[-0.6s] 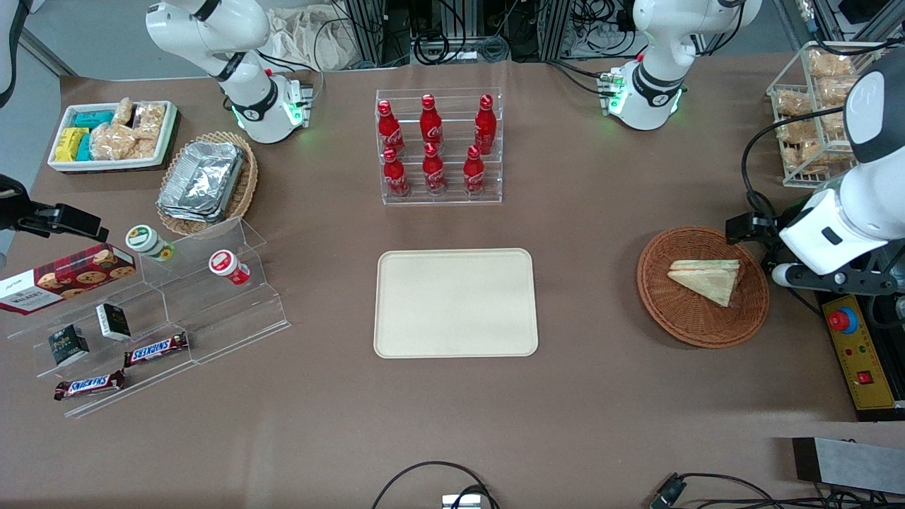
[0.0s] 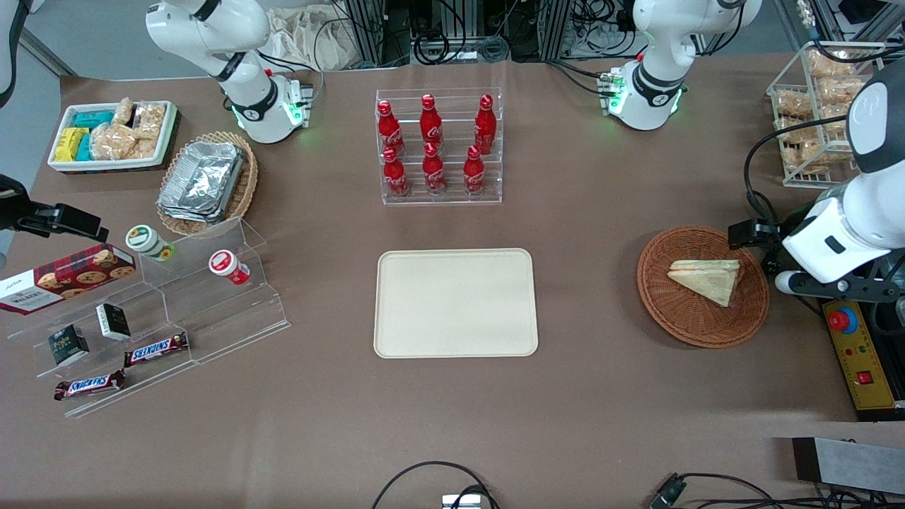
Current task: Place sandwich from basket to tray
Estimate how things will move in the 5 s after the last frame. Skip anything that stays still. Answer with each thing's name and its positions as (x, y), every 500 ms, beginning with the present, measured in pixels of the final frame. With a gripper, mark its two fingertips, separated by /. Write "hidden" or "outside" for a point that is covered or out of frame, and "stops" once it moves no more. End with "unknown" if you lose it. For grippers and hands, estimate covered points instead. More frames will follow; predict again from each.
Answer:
triangular sandwich: (708, 279) (708, 279) (708, 279) (708, 279) (708, 279) (706, 280) (703, 288) (705, 291) (588, 297) (529, 295) (519, 302)
gripper: (733, 244)/(789, 249) (744, 266)/(795, 256) (742, 270)/(776, 250) (726, 283)/(750, 257) (714, 287)/(737, 260) (698, 295)/(715, 269) (704, 294)/(712, 282) (709, 291)/(717, 285) (593, 293)/(602, 291) (515, 287)/(524, 287) (510, 299)/(522, 299)

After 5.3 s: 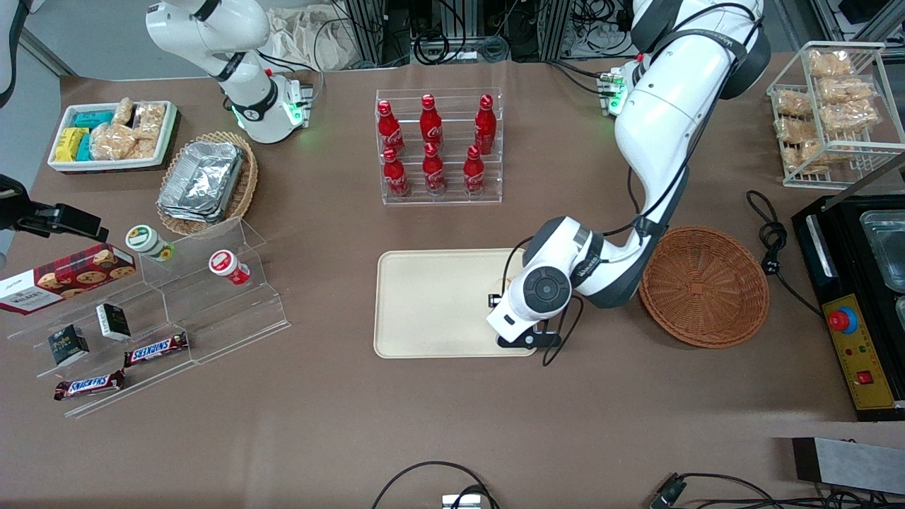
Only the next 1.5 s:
gripper: (503, 304)/(530, 303) (529, 313)/(572, 309) (621, 290)/(669, 286) (692, 264)/(744, 268)

